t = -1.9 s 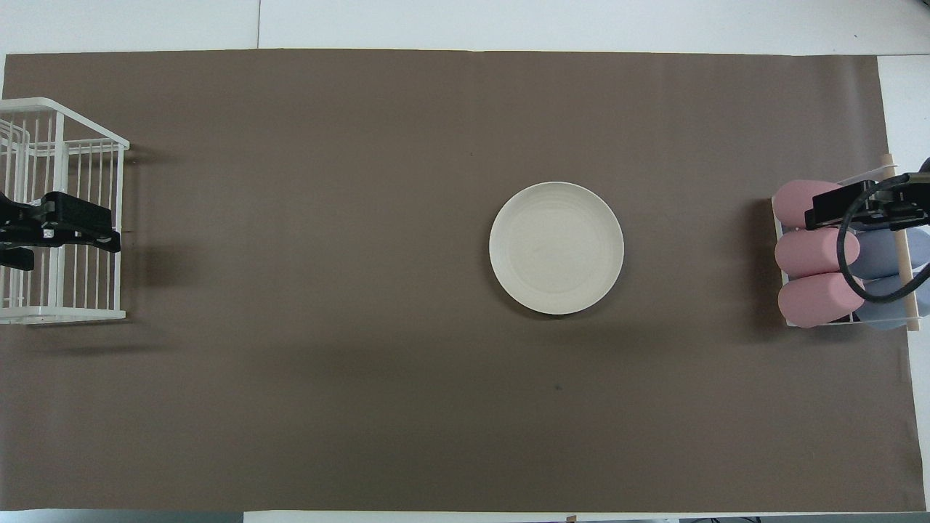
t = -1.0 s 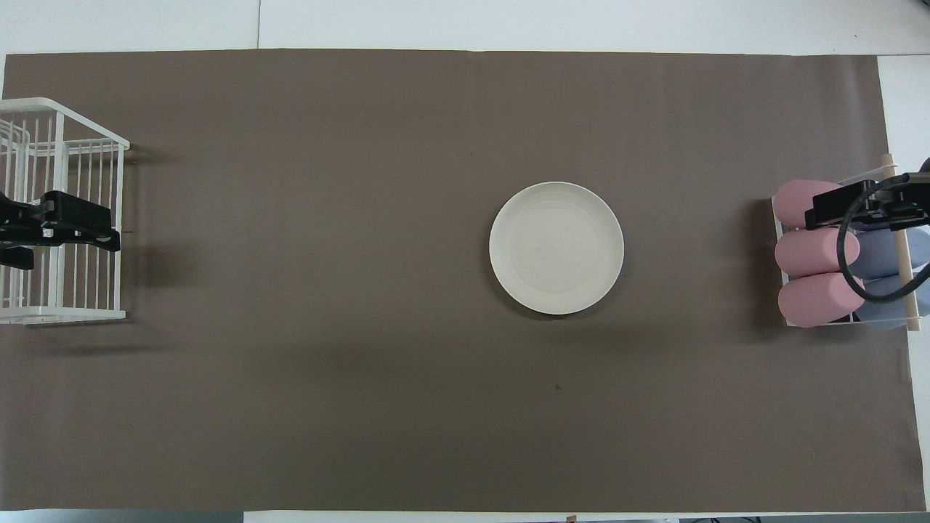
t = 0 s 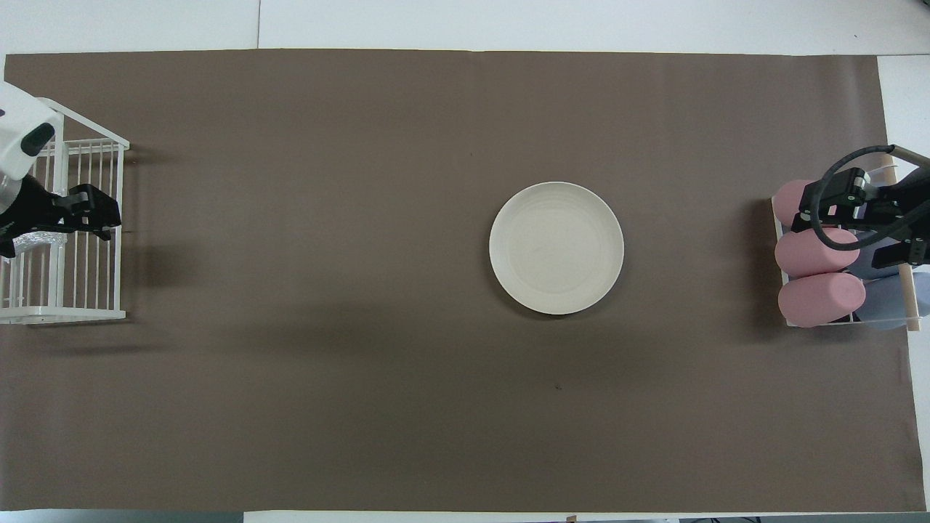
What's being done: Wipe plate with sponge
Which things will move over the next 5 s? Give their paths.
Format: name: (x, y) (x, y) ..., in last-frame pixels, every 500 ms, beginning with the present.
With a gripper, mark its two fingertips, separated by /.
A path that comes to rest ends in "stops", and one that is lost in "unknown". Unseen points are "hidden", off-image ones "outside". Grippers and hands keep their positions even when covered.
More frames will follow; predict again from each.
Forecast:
silver mesh sponge: (28, 231) (28, 231) (28, 231) (28, 231) (43, 236) (93, 252) (144, 248) (196, 249) (301, 289) (355, 328) (381, 361)
robot's left gripper: (103, 224)/(15, 233) (99, 213)/(19, 202) (89, 205)/(14, 189) (59, 208)/(27, 201) (43, 203)/(39, 202) (72, 218)/(68, 219) (135, 222)/(131, 224) (205, 228)/(204, 230) (277, 268)/(277, 270) (345, 321)/(345, 322) (369, 354)/(369, 354)
robot's right gripper: (870, 260)/(796, 220) (823, 276)/(768, 211) (783, 284)/(743, 210) (773, 287)/(732, 213) (764, 289)/(722, 216) (763, 290)/(723, 216) (754, 292)/(723, 215) (723, 301)/(698, 221) (649, 319)/(629, 237) (515, 347)/(507, 262) (421, 393)/(422, 311)

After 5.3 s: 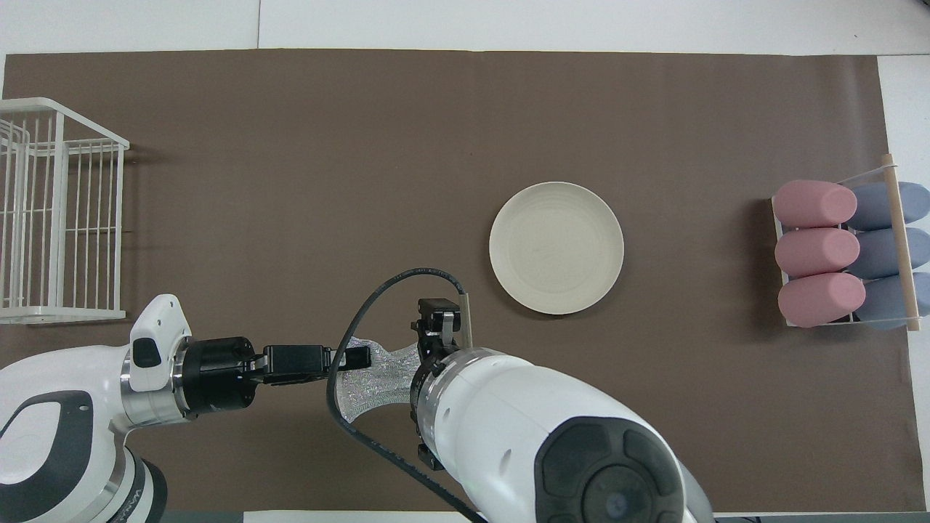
silver mesh sponge: (387, 378) (380, 384) (377, 385) (385, 378) (431, 337) (507, 266) (524, 268) (577, 246) (523, 260) (541, 252) (554, 245)
robot's left gripper: (367, 354)/(367, 354) (368, 359)/(369, 359) (362, 363)/(362, 364) (362, 366)/(364, 367) (349, 373)/(341, 383) (309, 371)/(285, 379) (271, 356)/(233, 362) (243, 352)/(193, 355) (242, 348)/(191, 352) stops
robot's right gripper: (421, 409)/(420, 328) (403, 414)/(401, 338) (398, 389)/(397, 362) (399, 380)/(398, 371) (467, 324)/(465, 316) (525, 258)/(522, 252) (538, 255)/(536, 250) (587, 234)/(584, 229) (532, 252)/(530, 247) (554, 240)/(551, 236) (571, 234)/(568, 229)

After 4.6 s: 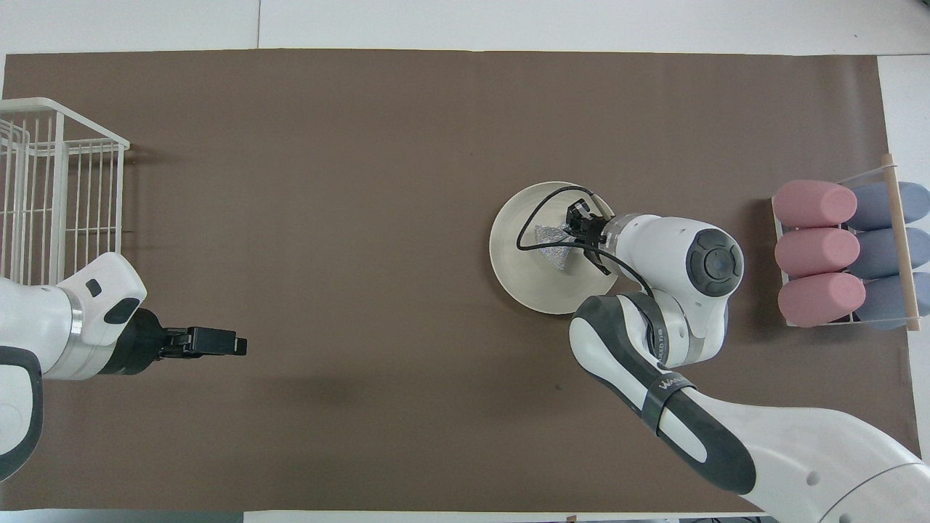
silver mesh sponge: (559, 243) (549, 247) (511, 260) (511, 268) (516, 284) (422, 337) (426, 334) (427, 334) (427, 334) (440, 329) (426, 329)
robot's left gripper: (241, 346)/(191, 350) (241, 344)/(190, 348) (241, 343)/(190, 347) (241, 341)/(191, 348) (288, 302)/(265, 330) (334, 288)/(332, 324) (382, 310)/(373, 342) (413, 322)/(406, 339) (415, 331)/(414, 334) (412, 329)/(411, 331) (397, 322)/(396, 324)
robot's right gripper: (571, 234)/(568, 229) (557, 239)/(554, 234) (522, 257)/(520, 252) (527, 265)/(525, 258) (529, 284)/(527, 275) (448, 339)/(447, 329) (452, 334)/(451, 325) (453, 334)/(452, 324) (454, 333)/(453, 323) (503, 339)/(471, 275) (713, 286)/(641, 246)

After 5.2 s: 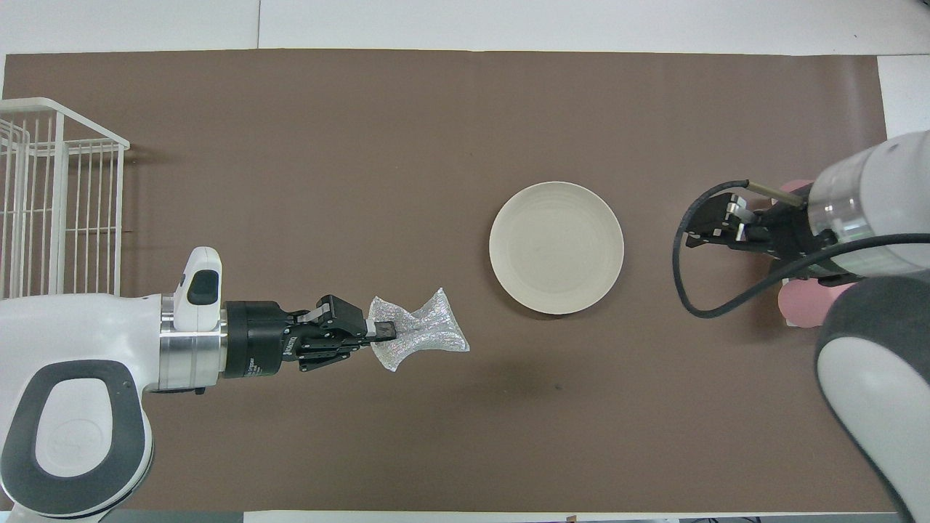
silver mesh sponge: (417, 330) (385, 334) (288, 325) (181, 303) hidden (12, 214) (16, 215) (25, 216) (31, 212) stops
robot's left gripper: (392, 329)/(390, 331) (355, 329)/(352, 331) (275, 312)/(272, 313) (168, 284)/(163, 285) (37, 233)/(31, 232) (6, 204)/(1, 202) (30, 199)/(25, 198) (42, 203)/(15, 198) (71, 204)/outside (106, 211)/(26, 212) (121, 210)/(40, 231)
robot's right gripper: (772, 267)/(696, 238) (861, 243)/(784, 237) (908, 238)/(831, 239) (896, 232)/(819, 233) (896, 228)/(819, 228) (908, 224)/(829, 224) (908, 228)/(829, 228) (907, 227)/(828, 228) (905, 227)/(827, 227) (905, 231)/(826, 232) (914, 232)/(834, 232)

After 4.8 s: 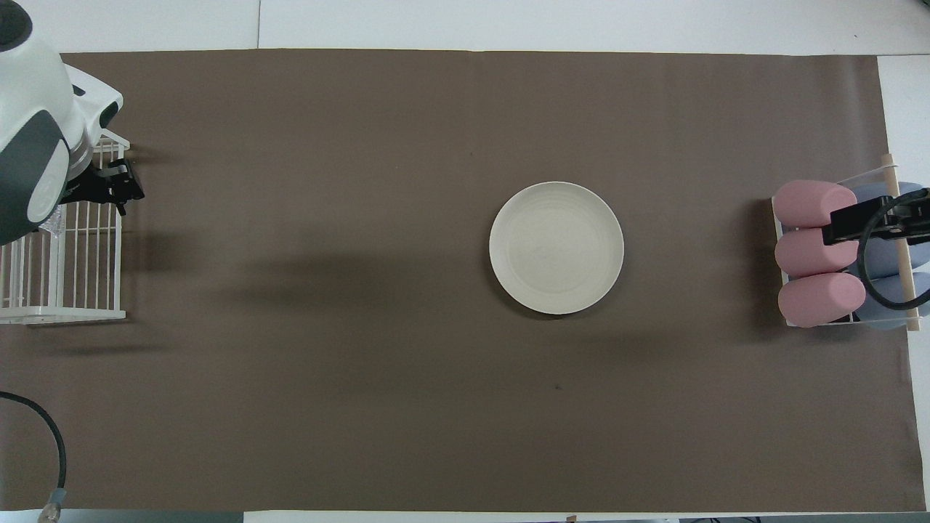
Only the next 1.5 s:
robot's left gripper: (115, 209)/(32, 224) (89, 235)/(6, 259) (102, 245)/(22, 271) (109, 242)/(29, 264)

